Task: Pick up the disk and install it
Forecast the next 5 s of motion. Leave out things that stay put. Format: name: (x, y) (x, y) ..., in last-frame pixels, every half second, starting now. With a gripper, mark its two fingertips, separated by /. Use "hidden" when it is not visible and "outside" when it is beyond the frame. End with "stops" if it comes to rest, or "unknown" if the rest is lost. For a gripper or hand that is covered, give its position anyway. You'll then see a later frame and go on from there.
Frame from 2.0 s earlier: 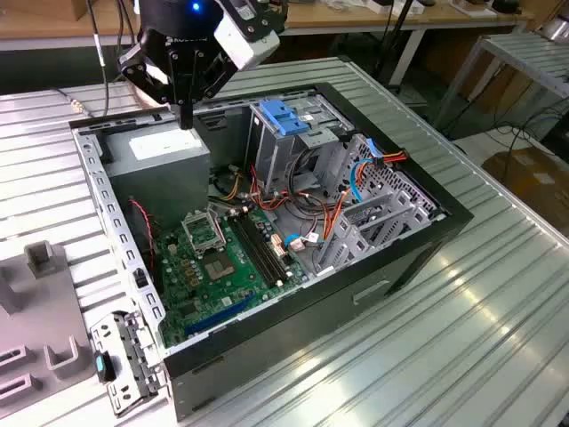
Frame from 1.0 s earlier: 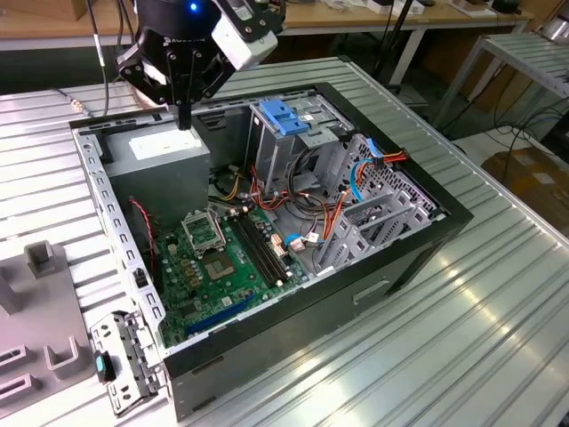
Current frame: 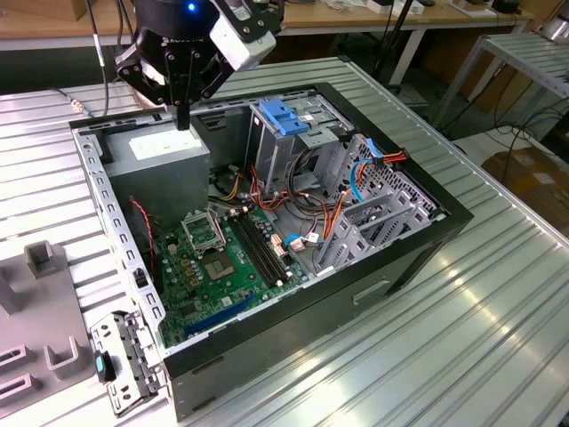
gripper: (186, 128)/(185, 128) (185, 128)/(185, 128) (184, 129)/(183, 129) (181, 130)/(180, 130) (179, 130)/(178, 130) (176, 131)/(176, 131) (174, 131)/(173, 132) (171, 132)/(171, 132) (170, 132)/(170, 132) stops

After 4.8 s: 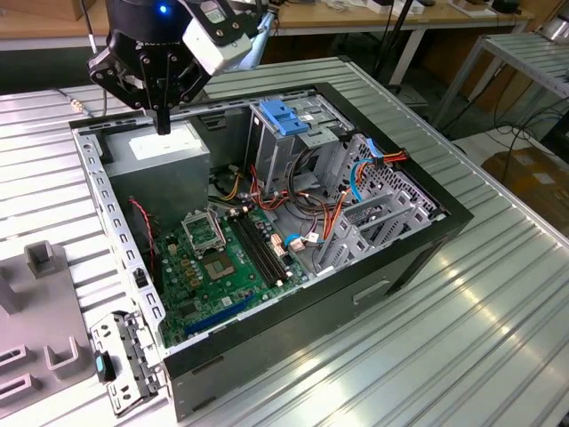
gripper: (167, 133)/(167, 133) (165, 133)/(165, 133) (163, 134)/(163, 134) (162, 134)/(161, 134) (160, 134)/(160, 135) (159, 135)/(159, 135) (159, 135)/(158, 135) (158, 135)/(157, 135) stops

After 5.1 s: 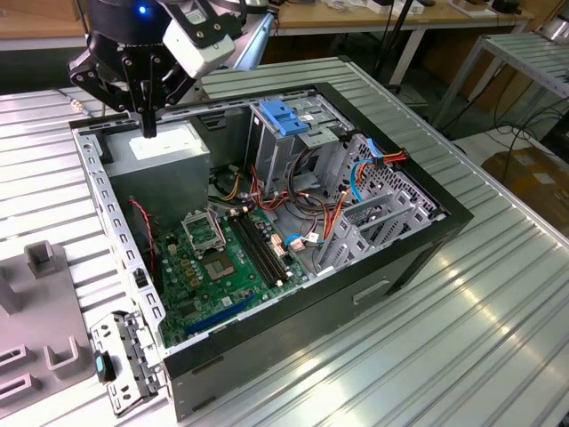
gripper: (154, 136)/(153, 136) (152, 136)/(152, 136) (151, 137)/(150, 137) (147, 137)/(147, 137) (139, 140)/(138, 140) (127, 147)/(127, 147) (125, 147)/(125, 147) (124, 148)/(124, 148) (124, 148)/(124, 148) (123, 148)/(122, 148) (111, 151)/(110, 151)

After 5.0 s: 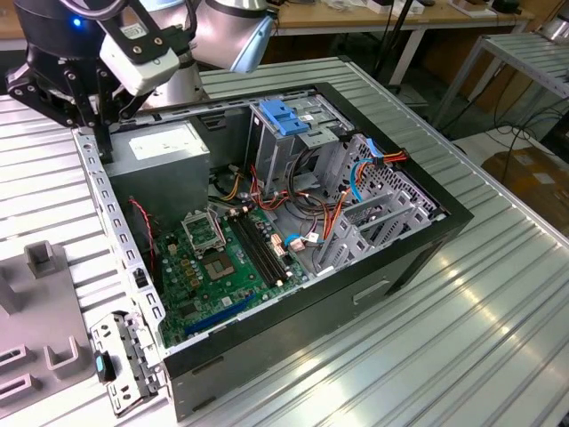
gripper: (111, 151)/(110, 151) (104, 152)/(103, 153) (99, 154)/(98, 154) (98, 154)/(98, 154) (98, 154)/(98, 154) (96, 154)/(95, 154) (91, 155)/(91, 155) (89, 156)/(88, 156) (86, 156)/(86, 156) (82, 157)/(82, 157) (79, 158)/(78, 158)

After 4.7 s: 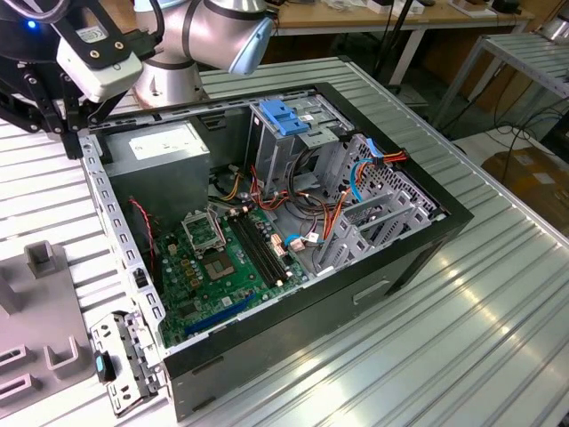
gripper: (81, 158)/(80, 158) (78, 158)/(77, 158) (74, 159)/(73, 159) (71, 160)/(70, 160) (68, 161)/(67, 161) (65, 162)/(64, 162) (62, 162)/(61, 162) outside outside outside outside

